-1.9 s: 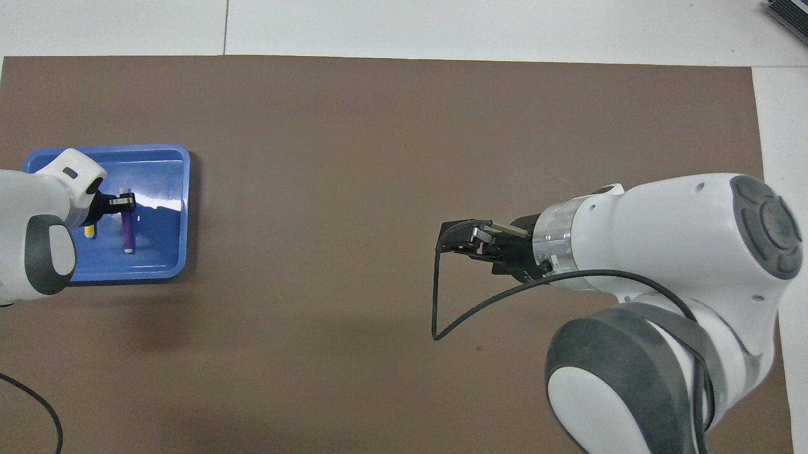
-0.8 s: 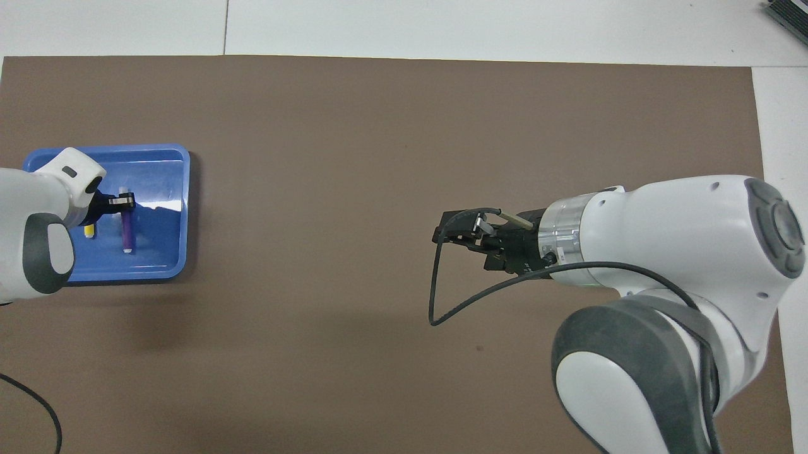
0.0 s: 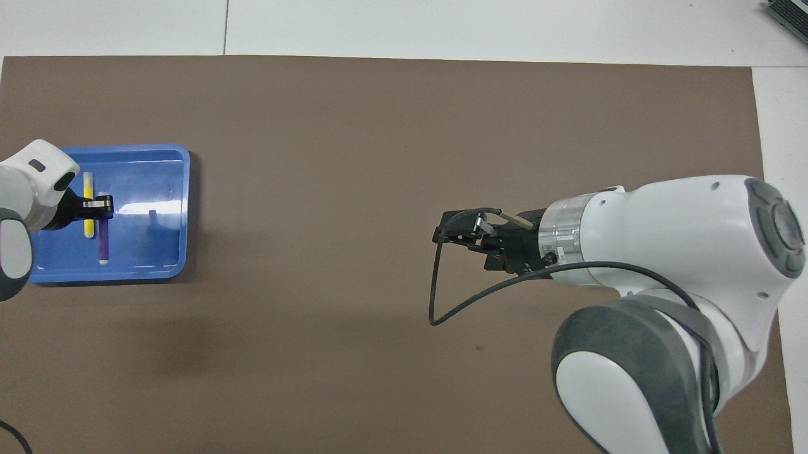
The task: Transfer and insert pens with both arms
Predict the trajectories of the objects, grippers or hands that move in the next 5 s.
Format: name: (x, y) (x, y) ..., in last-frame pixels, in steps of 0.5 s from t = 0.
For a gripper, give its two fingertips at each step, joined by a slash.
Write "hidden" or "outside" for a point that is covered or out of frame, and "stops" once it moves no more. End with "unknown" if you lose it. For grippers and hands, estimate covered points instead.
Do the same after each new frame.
purple pen: (102, 230) (86, 236) (82, 223) (92, 218) (193, 223) (254, 235) (290, 248) (319, 262) (331, 271) stops
robot's left gripper: (107, 211)/(98, 212) (86, 220)/(76, 222) (71, 204)/(65, 212) (89, 203)/(86, 213) (188, 209)/(186, 220) (235, 223)/(233, 234) (271, 238)/(270, 249) (293, 250)/(293, 262) (302, 261)/(301, 273) stops
robot's right gripper: (486, 260)/(439, 235) (487, 262)/(440, 237) (487, 263)/(440, 237) (484, 262)/(439, 234) (477, 258)/(434, 226) (470, 253)/(430, 218) (419, 261)/(383, 219) (378, 274)/(345, 227) (368, 278)/(336, 237) (367, 289)/(334, 248) (362, 287)/(335, 255)

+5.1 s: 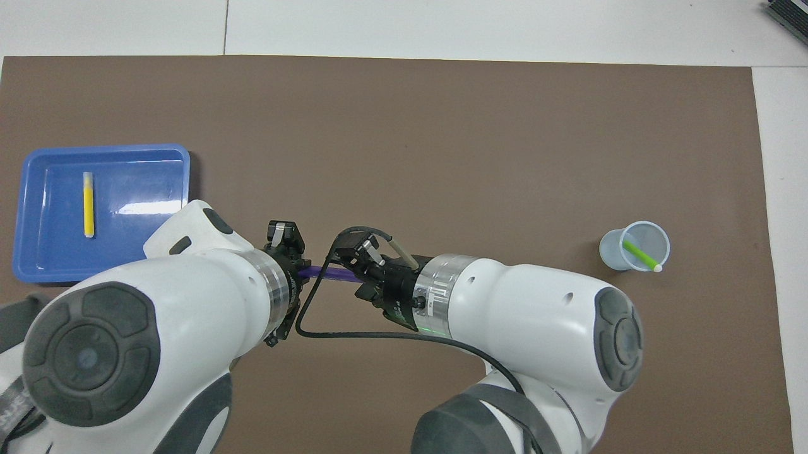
purple pen: (331, 274) (331, 274) (331, 277) (332, 277) (333, 278) (336, 284) (349, 289) hidden hidden hidden hidden
robot's left gripper: (301, 261)/(300, 274) (301, 262)/(300, 274) (301, 263)/(300, 275) (303, 265)/(302, 277) (303, 260)/(301, 281) (301, 247)/(298, 295) (300, 250)/(292, 297) (188, 220)/(160, 259) (187, 219)/(158, 259) (176, 219)/(145, 256) (162, 218)/(128, 252)
robot's right gripper: (361, 287)/(335, 254) (358, 291)/(331, 257) (350, 283)/(335, 263) (344, 277)/(335, 265) (344, 278)/(336, 267) (345, 279)/(336, 268) (373, 282)/(362, 275) (436, 273)/(423, 270) (507, 258)/(493, 260) (604, 222)/(592, 230) (670, 192)/(659, 202)

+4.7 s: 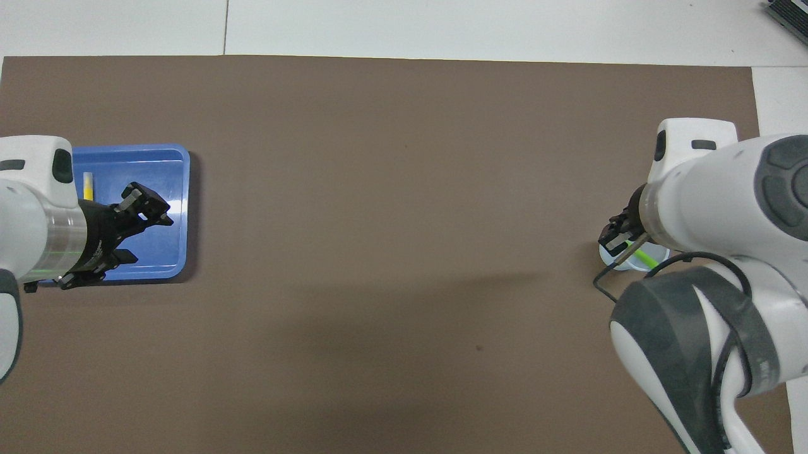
robot's left gripper: (164, 218)/(131, 253) (162, 218)/(128, 252) (162, 218)/(128, 252) (154, 220)/(116, 250) (153, 220)/(115, 250) (148, 221)/(107, 248) (146, 222)/(104, 247) (146, 222)/(104, 247) (140, 223)/(96, 246) (29, 237)/outside (54, 226)/(11, 238)
robot's right gripper: (645, 205)/(634, 215) (669, 196)/(658, 206) (655, 214)/(645, 222) (652, 224)/(642, 232) (671, 215)/(637, 239) (693, 225)/(644, 253) (667, 254)/(612, 263) (636, 267)/(582, 261) (622, 273)/(567, 262) stops

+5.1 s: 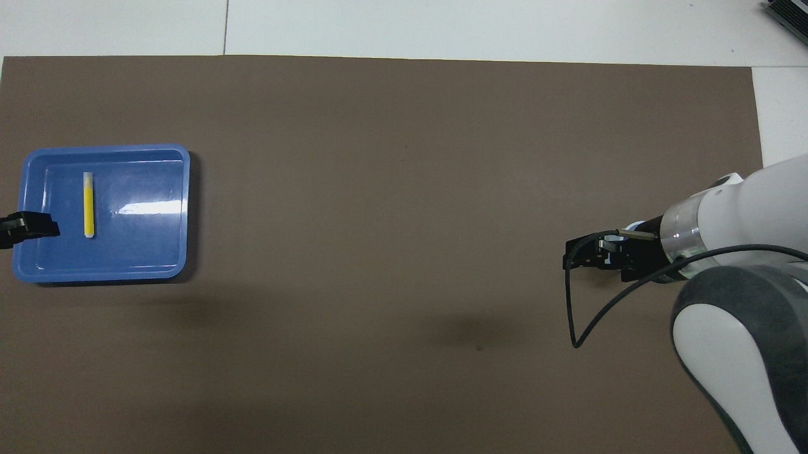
robot's left gripper: (60, 224)/(18, 236) (82, 226)/(43, 234) (81, 241)/(42, 244) (81, 243)/(43, 244) (83, 232)/(47, 233) (85, 219)/(54, 220) (91, 208)/(62, 210) (95, 206)/(66, 208) (96, 204)/(68, 206) (100, 203)/(73, 205) (98, 202)/(75, 204)
robot's right gripper: (622, 273)/(568, 262) (617, 274)/(563, 262) (612, 274)/(557, 262) (612, 273)/(557, 261) (608, 273)/(553, 261) (605, 274)/(550, 263) stops

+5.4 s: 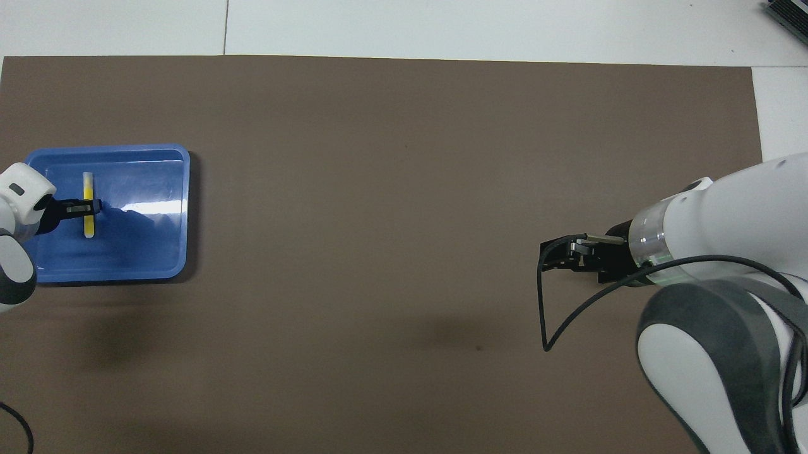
yellow pen: (88, 204) (89, 204) (90, 204) (90, 204) (90, 204) (89, 204) (78, 207) (64, 211) (62, 213) (63, 211) (80, 215)
robot's left gripper: (96, 202)/(78, 204) (91, 203)/(82, 204) (91, 203)/(82, 204) (90, 203)/(82, 204) (90, 203)/(82, 204) (90, 203)/(82, 204) (80, 202)/(72, 203) (66, 209)/(57, 210) (62, 211)/(53, 212) (62, 205)/(54, 210) (60, 201)/(54, 210)

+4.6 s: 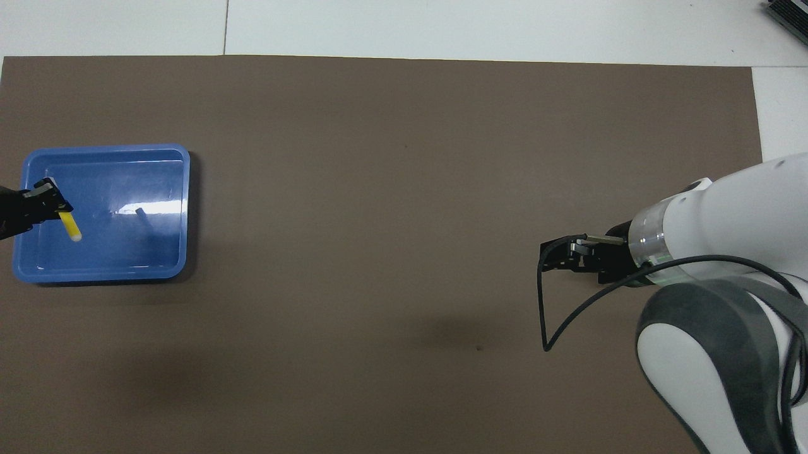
yellow pen: (63, 211) (84, 216) (105, 222) (126, 228) (188, 257) (231, 274) (243, 279) (259, 286) (266, 289) (270, 292) (272, 296)
robot's left gripper: (63, 204)/(56, 210) (60, 200)/(56, 209) (70, 204)/(66, 214) (122, 218)/(118, 228) (190, 251)/(186, 262) (226, 264)/(222, 276) (243, 270)/(239, 282) (249, 274)/(245, 286) (257, 278)/(253, 291) stops
robot's right gripper: (599, 275)/(544, 263) (599, 275)/(544, 263) (574, 271)/(524, 256) (536, 266)/(487, 250) (482, 277)/(433, 253) (442, 275)/(398, 244) (381, 298)/(337, 261) (349, 306)/(307, 267) (330, 312)/(288, 273) (320, 315)/(282, 278) (315, 312)/(284, 281)

